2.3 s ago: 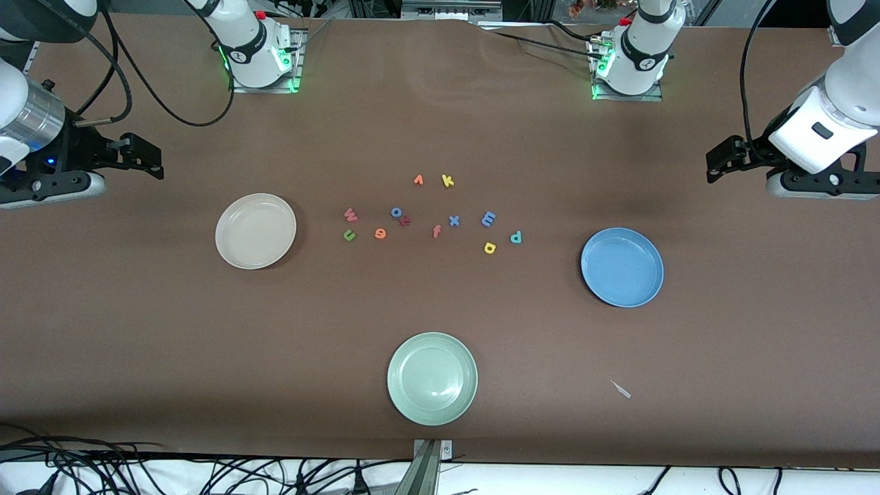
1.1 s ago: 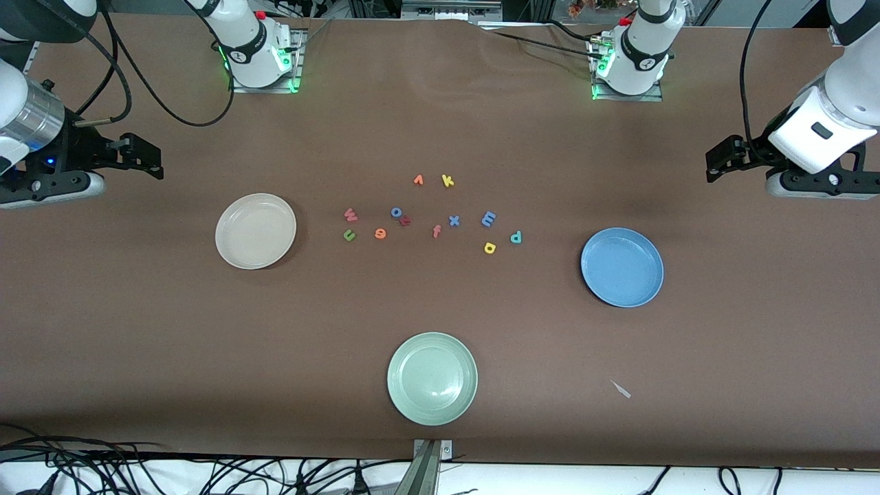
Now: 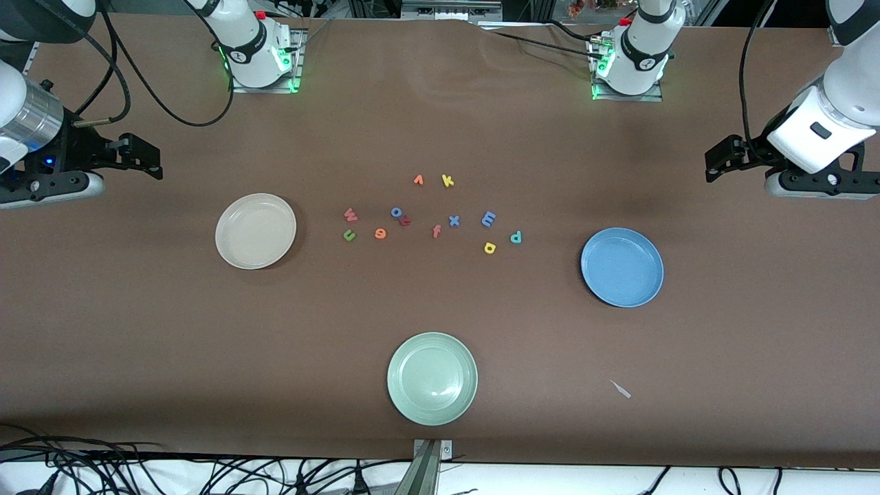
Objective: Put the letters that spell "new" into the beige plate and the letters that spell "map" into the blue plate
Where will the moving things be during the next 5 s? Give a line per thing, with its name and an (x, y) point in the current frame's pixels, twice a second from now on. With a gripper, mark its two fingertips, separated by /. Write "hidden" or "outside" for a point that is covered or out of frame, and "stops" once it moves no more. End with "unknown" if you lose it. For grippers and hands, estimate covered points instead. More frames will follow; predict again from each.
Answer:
robot's left gripper: (709, 176)/(764, 178) (709, 176)/(764, 178) (686, 165)/(740, 170) (586, 186)/(629, 200) (507, 216)/(540, 234) (479, 210)/(510, 226) (478, 209)/(502, 222) (488, 219)/(496, 224) (537, 228)/(546, 233) (597, 243)/(607, 248) (598, 245)/(617, 255)
robot's right gripper: (103, 183)/(159, 176) (103, 183)/(159, 176) (103, 184)/(159, 176) (104, 185)/(160, 177) (107, 187)/(163, 181) (125, 194)/(178, 188) (242, 202)/(289, 202) (305, 204)/(344, 209) (320, 202)/(356, 206) (329, 204)/(363, 206) (330, 209)/(364, 212)

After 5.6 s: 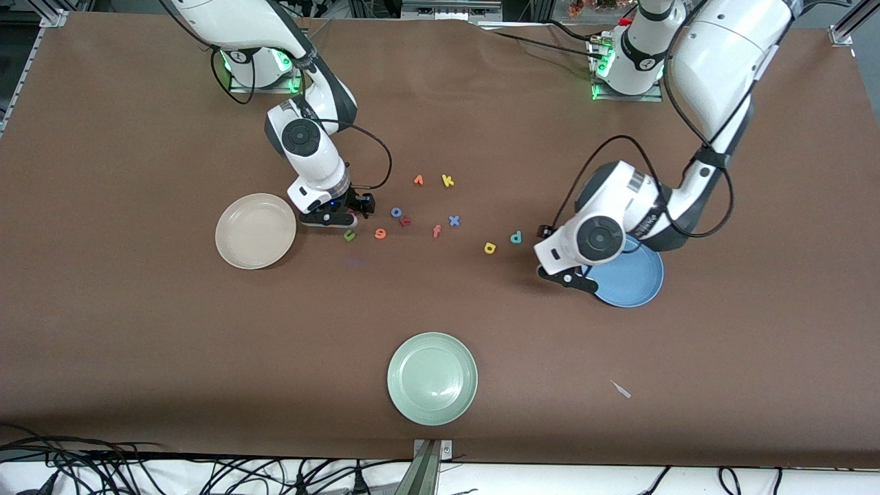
teal letter p: (516, 238) hidden hidden hidden hidden hidden hidden (643, 267) stops
robot's left gripper: (553, 236)/(589, 247) (497, 234)/(531, 234) (503, 235)/(529, 235) (514, 236)/(524, 236) (558, 246)/(570, 247) (626, 255)/(637, 258) (629, 256)/(652, 263) (579, 250)/(614, 263) (509, 238)/(546, 239) (499, 253)/(533, 242) (480, 258)/(507, 236)
robot's right gripper: (333, 213)/(361, 215) (339, 215)/(355, 216) (338, 217)/(349, 217) (329, 220)/(350, 221) (334, 239)/(360, 240) (330, 240)/(354, 242) (334, 240)/(349, 241) (334, 240)/(346, 240) (275, 241)/(288, 240) (247, 221)/(262, 220) (287, 217)/(315, 218)

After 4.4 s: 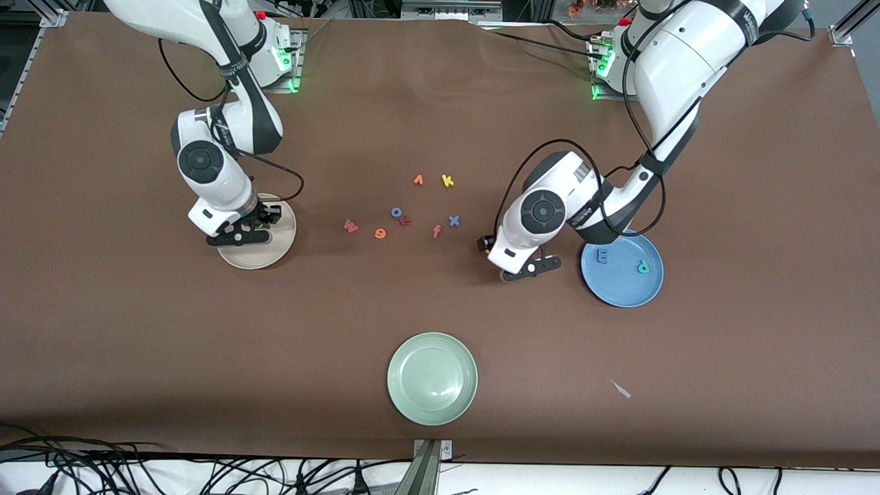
red letter w: (351, 226) (351, 226) (351, 226) (351, 226) hidden hidden hidden hidden (268, 228) stops
robot's left gripper: (489, 245)/(524, 235) (490, 258)/(519, 239) (479, 256)/(501, 234) (483, 252)/(493, 242) (490, 260)/(498, 252) (551, 268)/(562, 263) (605, 271)/(617, 270) (611, 273)/(630, 273) (607, 286)/(647, 284) (615, 271)/(661, 269) (681, 229)/(731, 235)
robot's right gripper: (249, 226)/(261, 225) (269, 218)/(297, 218) (313, 221)/(340, 225) (330, 226)/(355, 232) (337, 226)/(358, 232) (342, 228)/(355, 231) (305, 231)/(320, 233) (258, 225)/(273, 226) (272, 221)/(299, 222) (344, 216)/(369, 222) (359, 229)/(383, 235)

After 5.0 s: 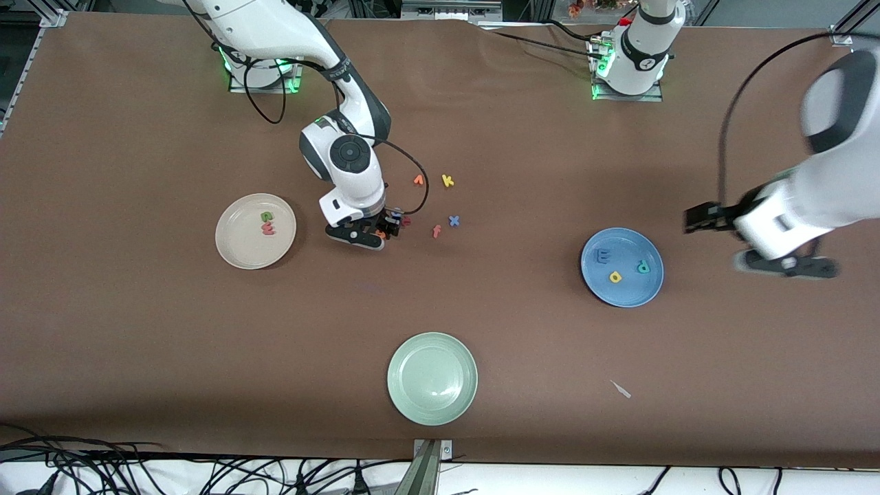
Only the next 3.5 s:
orange letter e: (380, 234) (380, 234) hidden hidden hidden (261, 223) stops
robot's left gripper: (691, 227)/(741, 233) (763, 175)/(818, 181) (760, 169)/(815, 176) stops
robot's right gripper: (359, 229)/(384, 236) (371, 232)/(388, 237) (366, 235)/(376, 237) (297, 234)/(308, 235) (249, 218)/(261, 219) (227, 214)/(264, 215) (200, 215)/(248, 214) (156, 201)/(209, 198)

